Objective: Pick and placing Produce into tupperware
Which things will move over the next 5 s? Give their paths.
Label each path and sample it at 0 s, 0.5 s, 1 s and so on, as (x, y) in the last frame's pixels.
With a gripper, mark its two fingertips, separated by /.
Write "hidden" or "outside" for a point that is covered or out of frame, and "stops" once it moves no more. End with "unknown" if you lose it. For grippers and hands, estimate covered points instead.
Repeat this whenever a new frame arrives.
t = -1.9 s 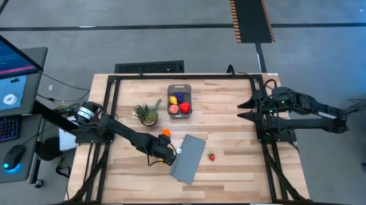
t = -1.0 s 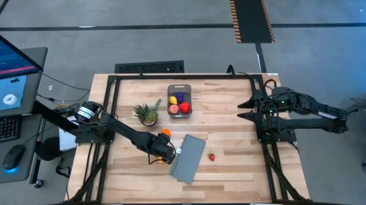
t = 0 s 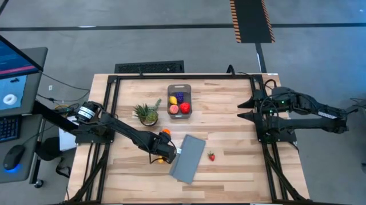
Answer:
yellow banana: (161, 156) (160, 155) (160, 154) (162, 153) (167, 148) (170, 140) (170, 133) (171, 124) (173, 112) (175, 100) (175, 92)
robot's left gripper: (162, 147)/(168, 152) (162, 149)/(168, 154) (163, 149)/(168, 153) (165, 149)/(169, 152) (167, 146)/(171, 150) (171, 141)/(175, 144) (171, 129)/(176, 133) (171, 122)/(175, 126) (173, 111)/(178, 114) (175, 100)/(180, 103) (177, 92)/(181, 95)

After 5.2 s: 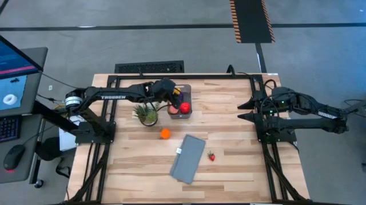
yellow banana: (174, 91) (174, 91) (176, 92) (177, 94) (177, 95) (180, 96) (180, 97) (182, 100) stops
robot's left gripper: (175, 92)/(179, 95) (176, 91)/(180, 94) (179, 97)/(182, 100) (178, 97)/(182, 99) (178, 96)/(182, 99) (180, 97)/(184, 100) (180, 97)/(184, 100) (180, 96)/(184, 101) (181, 98)/(186, 103) (181, 101)/(185, 107) (172, 113)/(175, 122)
robot's right gripper: (238, 116)/(238, 108) (237, 115)/(237, 106) (234, 115)/(234, 107) (234, 116)/(233, 107) (233, 115)/(233, 107) (230, 117)/(231, 108) (231, 120)/(231, 111) stops

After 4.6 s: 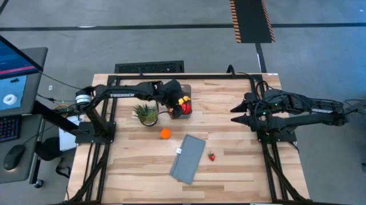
robot's left gripper: (179, 103)/(182, 109) (172, 115)/(174, 123) (166, 121)/(168, 130) (164, 126)/(165, 135) (165, 126)/(166, 135) (165, 123)/(167, 133) (166, 126)/(167, 137) (166, 127)/(167, 138) stops
robot's right gripper: (231, 120)/(231, 111) (230, 120)/(230, 111) (229, 121)/(229, 112) (228, 121)/(228, 113) (227, 122)/(227, 113) (225, 122)/(225, 113) stops

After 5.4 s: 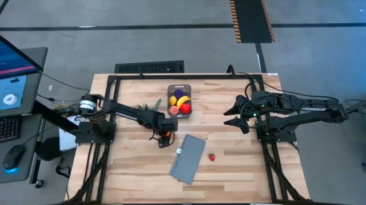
orange fruit: (166, 133) (169, 125) (171, 112) (172, 99) (174, 98) (176, 97) (176, 97) (176, 93) (175, 91) (177, 93) (178, 96)
robot's left gripper: (165, 130)/(166, 138) (169, 123)/(171, 131) (171, 109)/(175, 117) (171, 96)/(175, 103) (174, 95)/(179, 101) (175, 94)/(179, 101) (175, 94)/(179, 100) (175, 91)/(180, 97) (174, 89)/(179, 95) (177, 91)/(181, 97) (176, 93)/(181, 99)

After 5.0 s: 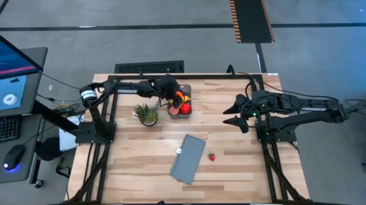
orange fruit: (178, 96) (180, 97) (185, 98) stops
robot's left gripper: (176, 93)/(181, 99) (178, 93)/(183, 99) (181, 97)/(185, 103) (179, 92)/(182, 100) (167, 99)/(169, 109) (150, 105)/(152, 115) (139, 109)/(141, 118) (136, 110)/(138, 119) (133, 109)/(134, 118) stops
robot's right gripper: (223, 122)/(224, 113) (223, 122)/(224, 113) (224, 125)/(225, 116) (218, 126)/(218, 117) (216, 125)/(215, 116) (218, 131)/(217, 123) (214, 143)/(215, 134) (213, 156)/(217, 148) (213, 159)/(218, 152) (212, 159)/(219, 152) (208, 160)/(215, 154)

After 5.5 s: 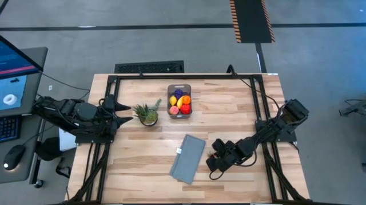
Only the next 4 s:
red strawberry: (212, 157) (212, 157) (212, 156) (211, 156) (210, 154) (208, 146) (205, 139) (202, 130) (197, 117)
robot's right gripper: (208, 159)/(214, 154) (208, 158)/(214, 153) (209, 157)/(213, 154) (208, 157)/(212, 153) (207, 157)/(211, 154) (206, 151)/(210, 148) (204, 143)/(208, 139) (198, 132)/(201, 128) (193, 118)/(197, 114)

